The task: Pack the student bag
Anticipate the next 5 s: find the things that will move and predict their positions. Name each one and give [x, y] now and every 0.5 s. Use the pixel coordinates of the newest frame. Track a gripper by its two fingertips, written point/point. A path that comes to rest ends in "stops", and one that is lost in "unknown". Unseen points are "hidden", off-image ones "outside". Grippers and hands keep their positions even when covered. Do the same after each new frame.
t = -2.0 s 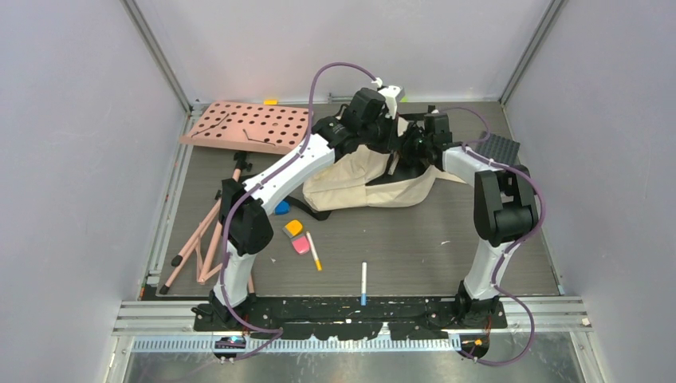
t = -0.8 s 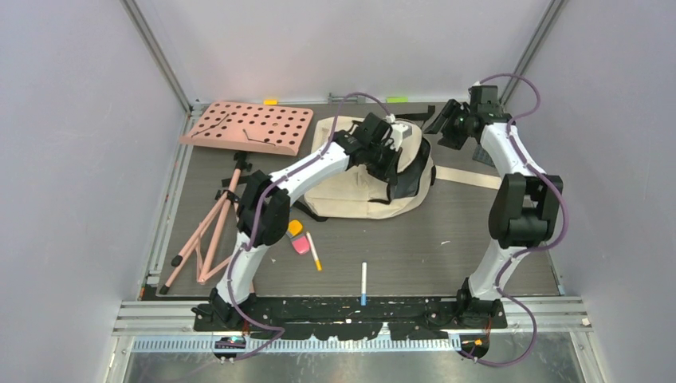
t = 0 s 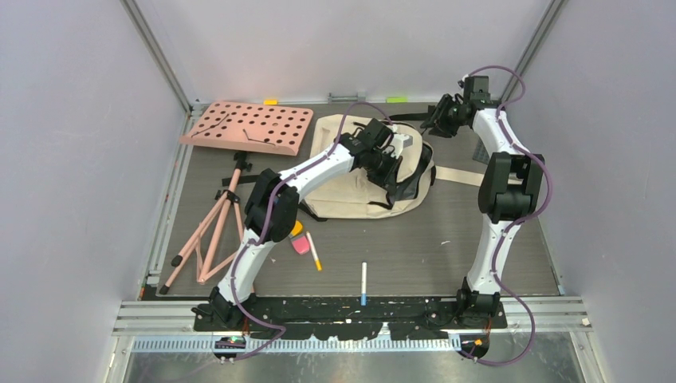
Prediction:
robot's left gripper: [395, 193]/[396, 193] [391, 187]/[404, 193] [399, 130]/[415, 125] [408, 141]/[423, 132] [414, 151]/[429, 142] [427, 150]/[428, 150] [429, 147]/[430, 147] [424, 133]/[425, 133] [399, 129]/[410, 123] [408, 151]/[421, 148] [414, 184]/[429, 183]
robot's right gripper: [421, 127]/[428, 132] [424, 126]/[424, 126] [430, 126]/[430, 126] [427, 145]/[427, 145] [429, 144]/[429, 144] [431, 150]/[431, 150] [433, 166]/[433, 166] [405, 192]/[405, 192] [410, 196]/[410, 196] [420, 191]/[420, 191] [422, 193]/[422, 193]

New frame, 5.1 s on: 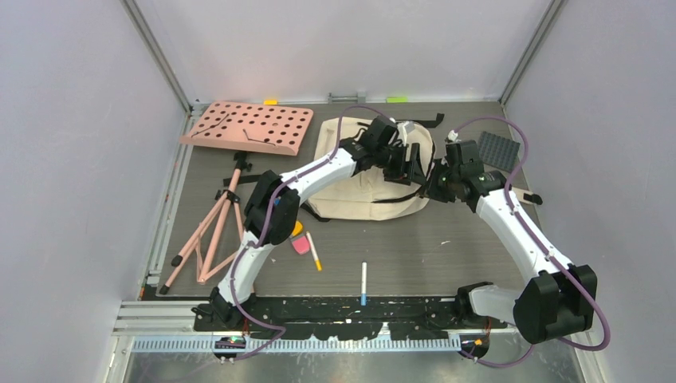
cream canvas backpack: [371, 169] [371, 168] [386, 172] [388, 173] [389, 173] [387, 173] [388, 173] [390, 173] [390, 173] [393, 165] [390, 165]
robot's left gripper: [412, 185]/[427, 184] [420, 191]/[423, 191] [444, 172]/[445, 172] [443, 169]/[444, 169] [442, 166]/[442, 166] [432, 149]/[432, 149] [426, 141]/[430, 141] [370, 116]/[390, 115] [337, 152]/[360, 148] [352, 159]/[352, 159] [358, 156]/[359, 156]
robot's right gripper: [422, 193]/[422, 193] [424, 193]/[424, 193] [436, 180]/[436, 180] [432, 185]/[432, 185] [428, 185]/[428, 185] [405, 198]/[405, 198] [400, 192]/[404, 192] [429, 170]/[453, 176] [441, 177]/[457, 185] [442, 164]/[443, 164] [442, 121]/[443, 121]

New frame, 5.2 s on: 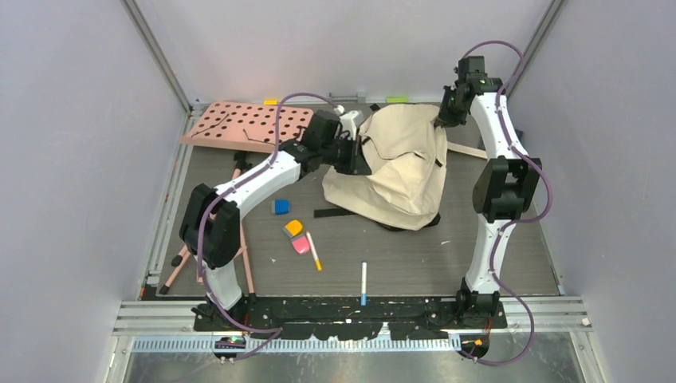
robot's left gripper: [371, 172]/[371, 172] [373, 170]/[389, 172] [338, 156]/[355, 151] [343, 166]/[357, 163] [346, 175]/[355, 173] [346, 176]/[349, 176] [344, 169]/[349, 169] [358, 143]/[370, 139] [369, 142]/[369, 142] [365, 143]/[366, 143] [356, 143]/[357, 143]
robot's right gripper: [439, 125]/[439, 125] [436, 115]/[450, 120] [389, 126]/[404, 128] [359, 152]/[369, 154] [361, 158]/[366, 159] [364, 157]/[364, 157] [371, 157]/[373, 158] [375, 156]/[375, 156] [379, 158]/[379, 158] [399, 169]/[399, 169] [423, 173]/[423, 173]

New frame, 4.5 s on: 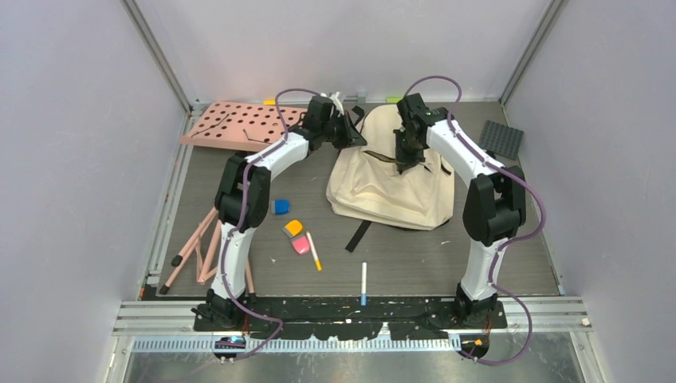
robot's left gripper: [365, 142]/[365, 142] [356, 144]/[357, 144] [358, 146]/[358, 146] [349, 148]/[359, 147] [350, 159]/[366, 159] [354, 181]/[372, 183] [359, 184]/[364, 185] [360, 187]/[361, 187] [344, 180]/[364, 184] [274, 203]/[303, 201] [265, 212]/[294, 208]
robot's right gripper: [401, 169]/[401, 169] [425, 174]/[425, 174] [430, 178]/[430, 178] [430, 181]/[435, 182] [404, 154]/[420, 152] [388, 161]/[402, 156] [391, 161]/[400, 156] [400, 148]/[400, 148] [393, 146]/[409, 143] [397, 122]/[415, 121] [394, 128]/[412, 127]

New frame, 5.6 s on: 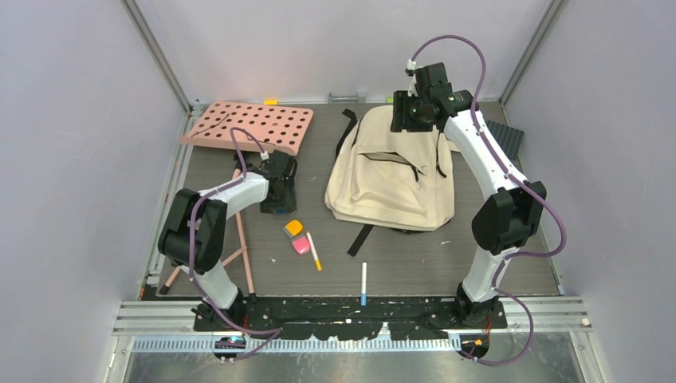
small blue block: [281, 206] hidden [352, 182] [360, 171] [376, 147] [382, 148] [383, 153] [384, 155] [389, 153] [403, 148] [414, 140]
robot's left gripper: [273, 211]/[289, 209] [300, 200]/[316, 203] [342, 182]/[356, 188] [342, 178]/[361, 186] [341, 164]/[367, 168] [346, 159]/[366, 159] [356, 162]/[363, 162] [361, 163]/[362, 163] [358, 162]/[361, 162] [372, 146]/[388, 157] [371, 161]/[386, 179]
robot's right gripper: [392, 129]/[408, 129] [376, 136]/[391, 136] [351, 167]/[360, 170] [353, 179]/[355, 179] [383, 149]/[387, 149] [391, 149]/[396, 148] [386, 157]/[390, 155] [380, 156]/[384, 154] [391, 157]/[395, 155] [425, 140]/[430, 139] [419, 145]/[424, 144]

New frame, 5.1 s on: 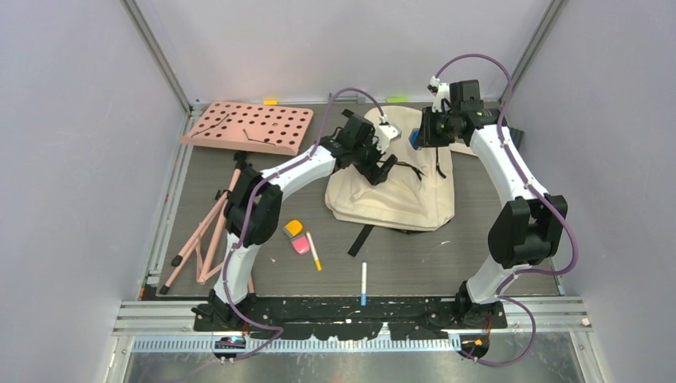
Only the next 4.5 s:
small blue block: [416, 139] [410, 143] [403, 147] [396, 151] [390, 156] [387, 159] [384, 162] [371, 163] [367, 155] [363, 161]
robot's left gripper: [369, 160]/[385, 178] [374, 170]/[374, 171] [367, 172]/[372, 177] [347, 176]/[370, 185] [363, 184]/[364, 184] [364, 183]/[364, 183] [366, 182]/[367, 182] [364, 180]/[365, 180] [363, 179]/[363, 179] [358, 181]/[358, 181]
robot's right gripper: [417, 144]/[422, 144] [408, 143]/[413, 142] [406, 152]/[411, 152] [408, 159]/[413, 159] [393, 160]/[397, 159] [397, 163]/[401, 162] [392, 164]/[396, 163] [373, 166]/[377, 164] [370, 159]/[374, 158] [366, 165]/[369, 163]

